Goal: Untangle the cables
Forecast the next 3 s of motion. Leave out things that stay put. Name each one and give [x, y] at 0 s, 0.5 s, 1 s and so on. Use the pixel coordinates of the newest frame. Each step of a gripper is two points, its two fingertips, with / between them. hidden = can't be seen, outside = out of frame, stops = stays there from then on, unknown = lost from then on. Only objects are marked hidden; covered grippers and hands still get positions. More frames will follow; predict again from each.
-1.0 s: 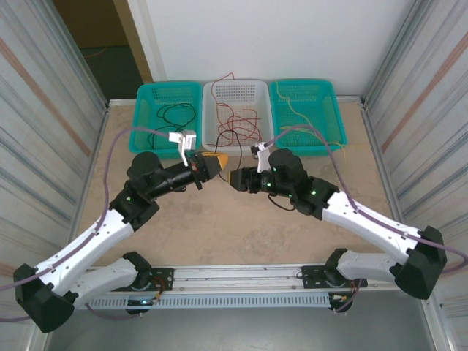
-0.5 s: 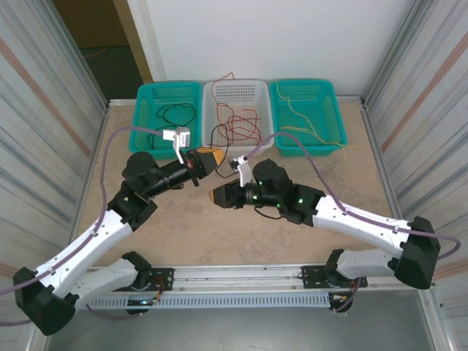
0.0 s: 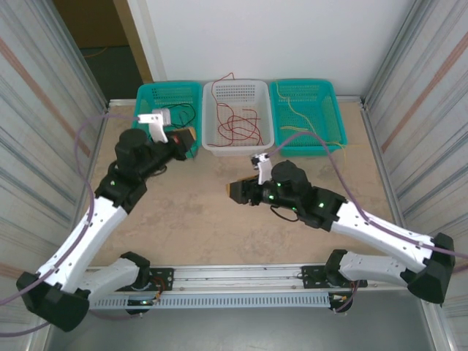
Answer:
black cable: [178, 151] [172, 129] [174, 128] stops
robot's left gripper: [193, 130]/[194, 130] [169, 102]/[181, 99] [147, 124]/[172, 118] [129, 176]/[155, 173] [137, 171]/[162, 170] [142, 166]/[167, 166] [142, 166]/[167, 166]
robot's right gripper: [228, 186]/[238, 182] [262, 180]/[274, 178] [284, 171]/[308, 170] [337, 177]/[363, 192] [328, 169]/[353, 178] [316, 161]/[340, 165] [314, 161]/[338, 165]

